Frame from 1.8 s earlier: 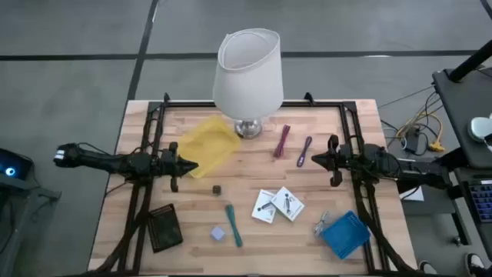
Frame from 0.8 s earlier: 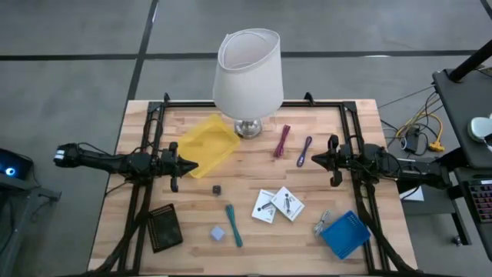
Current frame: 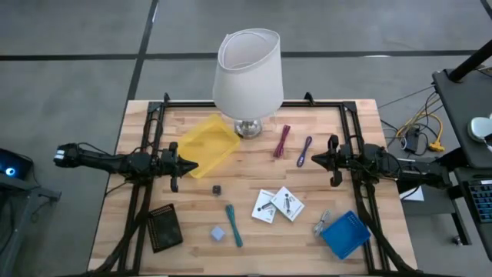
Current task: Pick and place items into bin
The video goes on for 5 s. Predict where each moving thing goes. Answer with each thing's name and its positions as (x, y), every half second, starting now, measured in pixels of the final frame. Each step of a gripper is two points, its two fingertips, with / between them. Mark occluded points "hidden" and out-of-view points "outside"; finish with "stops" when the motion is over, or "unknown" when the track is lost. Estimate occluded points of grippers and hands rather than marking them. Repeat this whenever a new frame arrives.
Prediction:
robot's left gripper: (199, 167)/(199, 167) (199, 167)/(199, 167) (199, 167)/(199, 167) (199, 167)/(199, 167) (199, 167)/(199, 167) (192, 150)/(191, 150) (185, 139)/(184, 145) (180, 136)/(178, 142) stops
robot's right gripper: (310, 158)/(310, 158) (310, 158)/(310, 158) (310, 158)/(310, 158) (311, 156)/(311, 156) (312, 148)/(312, 148) (325, 135)/(325, 135) (310, 137)/(310, 134) (303, 138)/(307, 138) (300, 144)/(307, 145) (301, 150)/(308, 150) (304, 152)/(310, 152)

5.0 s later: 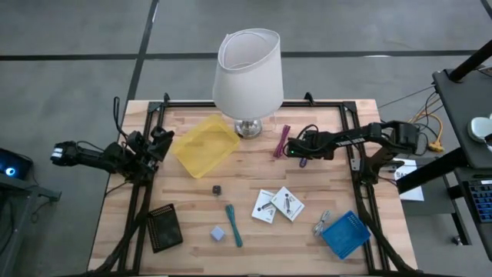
purple coiled cable: (304, 152) (290, 154) (275, 156) (260, 158) (248, 162) (244, 164) (239, 166) (239, 167) (226, 159) (212, 151) hidden
robot's left gripper: (180, 136)/(178, 142) (180, 136)/(178, 142) (183, 137)/(182, 144) (195, 144)/(194, 150) (217, 149)/(217, 157) (236, 157)/(236, 170) (239, 156)/(238, 167) (238, 164)/(238, 165) (239, 155)/(239, 155) (220, 140)/(220, 140) (206, 138)/(206, 138)
robot's right gripper: (304, 152)/(310, 152) (305, 154)/(306, 154) (280, 156)/(281, 156) (259, 160)/(259, 159) (247, 163)/(247, 163) (238, 166)/(238, 166) (239, 168)/(239, 168) (239, 169)/(239, 168) (252, 177)/(253, 172) (258, 179)/(259, 174) (258, 178)/(259, 174)

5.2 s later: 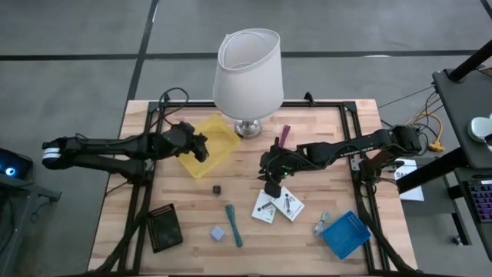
magenta coiled cable: (282, 142) (282, 142) (282, 142) (282, 142) (282, 142) (281, 143) (271, 161) (244, 164) (237, 150) stops
robot's left gripper: (206, 137)/(207, 138) (202, 133)/(210, 139) (200, 130)/(208, 137) (199, 129)/(206, 135) (199, 130)/(207, 136) (199, 130)/(207, 136) (202, 134)/(209, 141) (213, 137)/(216, 145) (230, 137)/(228, 148) (239, 143)/(234, 154) (237, 147)/(236, 149)
robot's right gripper: (258, 178)/(259, 174) (260, 169)/(262, 165) (280, 149)/(284, 147) (278, 144)/(288, 142) (276, 146)/(286, 144) (279, 148)/(281, 148) (273, 166)/(273, 166) (245, 163)/(245, 163) (240, 159)/(240, 159) stops

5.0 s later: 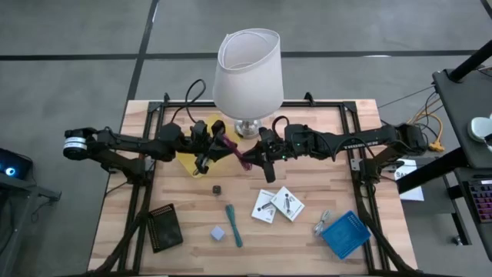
magenta coiled cable: (237, 152) (228, 149) (220, 146) (201, 134) (206, 138) (203, 141) (200, 143) stops
robot's left gripper: (237, 147)/(236, 149) (239, 154)/(239, 155) (222, 138)/(222, 139) (203, 124)/(204, 124) (201, 121)/(207, 127) (211, 130)/(217, 141) (227, 156)/(226, 166) (224, 178)/(221, 192) (221, 184)/(218, 196) (220, 184)/(219, 196) (219, 188)/(218, 194)
robot's right gripper: (240, 158)/(240, 156) (254, 180)/(253, 177) (258, 182)/(258, 180) (257, 180)/(257, 177) stops

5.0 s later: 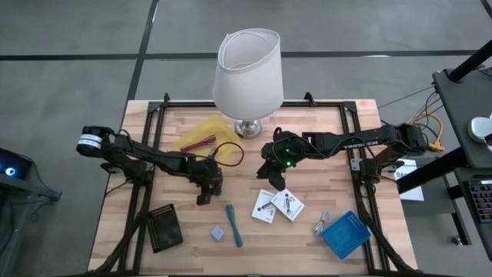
black charger block: (217, 190) (228, 182) (234, 163) (237, 149) (243, 146) (245, 147) (246, 147) (246, 148) hidden hidden hidden
robot's left gripper: (219, 188)/(218, 194) (228, 181)/(227, 187) (232, 159)/(230, 165) (233, 145)/(233, 151) (240, 142)/(239, 147) (241, 143)/(240, 148) (242, 143)/(240, 148) (242, 139)/(238, 150) stops
robot's right gripper: (257, 177)/(257, 175) (250, 169)/(250, 166) (244, 162)/(244, 154) (244, 163)/(244, 149) (243, 156)/(244, 141) (243, 153)/(244, 141) (243, 151)/(244, 143) (252, 153)/(253, 145) (285, 183)/(285, 176) (321, 217)/(320, 211) (350, 236)/(349, 229)

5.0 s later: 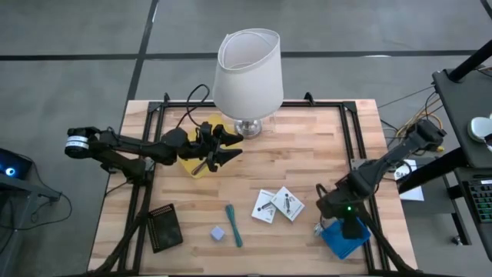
robot's left gripper: (244, 139)/(242, 150) (244, 139)/(242, 151) (244, 141)/(243, 152) (245, 142)/(243, 153) (245, 162)/(243, 167) (236, 187)/(238, 200) (235, 211)/(234, 227) (226, 228)/(222, 244) (221, 225)/(216, 241) (219, 225)/(214, 239) (217, 228)/(214, 237)
robot's right gripper: (350, 236)/(349, 229) (351, 240)/(349, 231) (318, 235)/(316, 227) (279, 188)/(278, 181) (277, 163)/(277, 158) stops

